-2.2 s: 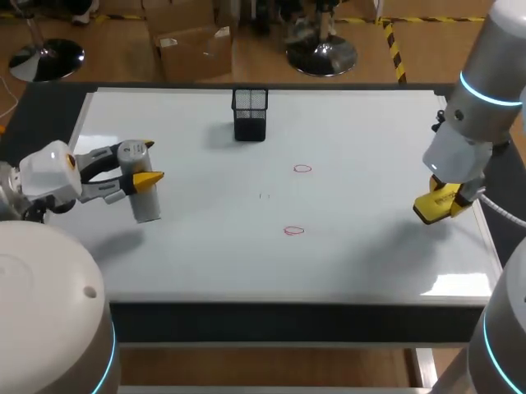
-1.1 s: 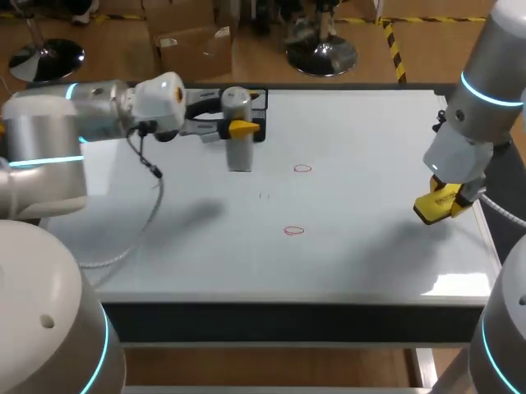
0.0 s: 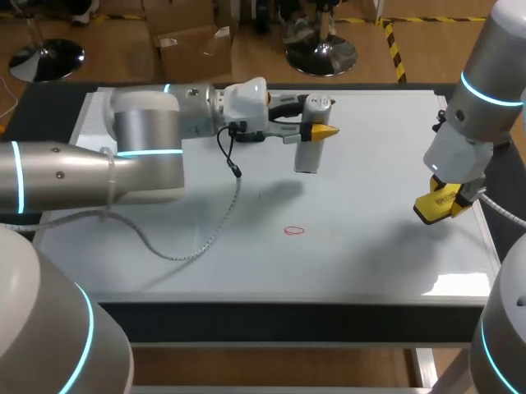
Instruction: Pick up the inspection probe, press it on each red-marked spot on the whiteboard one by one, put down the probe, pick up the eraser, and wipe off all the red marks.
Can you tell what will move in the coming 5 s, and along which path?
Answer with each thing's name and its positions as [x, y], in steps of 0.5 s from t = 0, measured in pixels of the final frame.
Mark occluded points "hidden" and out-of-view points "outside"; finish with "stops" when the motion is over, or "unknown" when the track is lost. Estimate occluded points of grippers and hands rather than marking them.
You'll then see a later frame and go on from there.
silver inspection probe: [312, 133] [311, 133] [309, 134] [309, 134] [307, 130] [307, 119] [305, 100] [303, 71] [302, 53] [305, 49] [305, 48]
robot's left gripper: [329, 114] [328, 114] [326, 115] [324, 116] [319, 117] [321, 112] [319, 80] [320, 49] [318, 29] stops

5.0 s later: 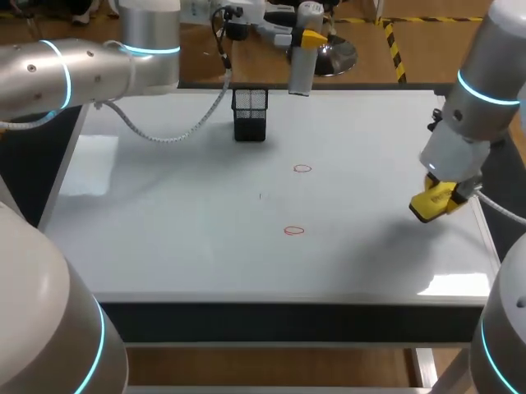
yellow whiteboard eraser: [436, 199] [384, 182] [334, 171] [308, 169] [295, 170] [292, 172] [299, 172] [319, 172] [345, 169] [371, 166] [405, 172]
robot's right gripper: [442, 200] [388, 181] [338, 168] [305, 166] [296, 167] [294, 170] [302, 171] [321, 172] [336, 170] [374, 164] [413, 172]

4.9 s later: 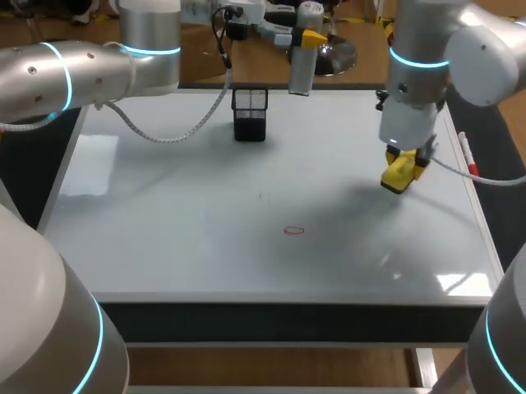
silver inspection probe: [305, 48] [305, 48] [305, 49] [305, 56] [296, 81] [291, 113] [287, 147] [292, 174] [296, 186] [299, 191] [301, 192]
yellow whiteboard eraser: [402, 171] [418, 176] [422, 177] stops
robot's left gripper: [321, 27] [321, 27] [321, 27] [321, 31] [312, 61] [307, 92] [303, 129] [308, 158] [315, 169] [317, 174] [319, 177]
robot's right gripper: [406, 170] [425, 176] stops

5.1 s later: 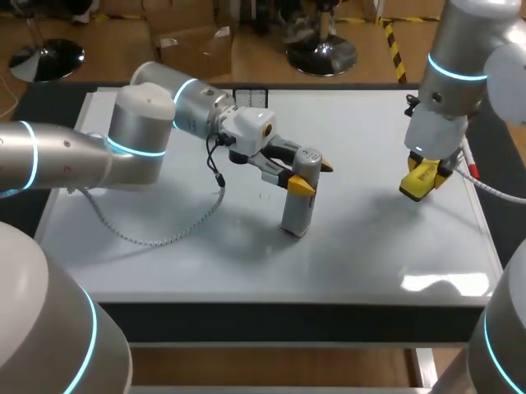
silver inspection probe: [302, 192] [302, 193] [287, 178] [272, 162] [254, 147] [228, 133] [205, 129] [187, 127] [180, 126] stops
yellow whiteboard eraser: [422, 177] [422, 177] [422, 177] [422, 177] [422, 177] [422, 177] [422, 177] [422, 177] [422, 177] [383, 183] [338, 196]
robot's left gripper: [319, 177] [318, 179] [317, 177] [297, 153] [268, 129] [236, 115] [213, 113] [196, 111] [189, 110] stops
robot's right gripper: [427, 177] [427, 177] [427, 177] [427, 177] [427, 177] [427, 177] [427, 177] [427, 177] [427, 177] [390, 181] [344, 193]

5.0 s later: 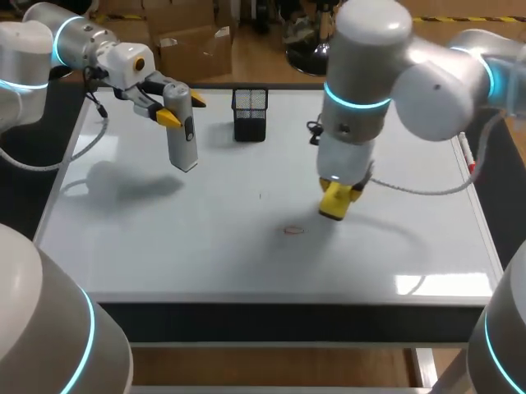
yellow whiteboard eraser: [338, 196] [316, 205] [303, 213] [291, 220] [280, 225] [291, 227] [306, 230] [320, 226] [325, 213] [327, 206] [328, 193]
robot's right gripper: [344, 193] [315, 203] [314, 204] [292, 216] [279, 223] [288, 225] [309, 228] [320, 226] [328, 207] [328, 205] [333, 182]

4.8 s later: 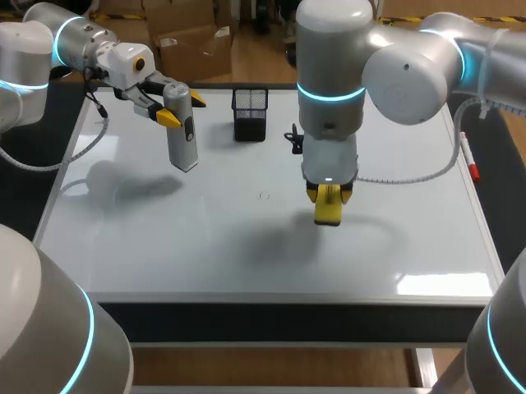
yellow whiteboard eraser: [329, 202] [327, 180] [326, 158] [325, 135] stops
robot's right gripper: [330, 200] [333, 165] [329, 144] [325, 136] [322, 131] [323, 130] [329, 129] [346, 118] [362, 102] [367, 89] [367, 91]

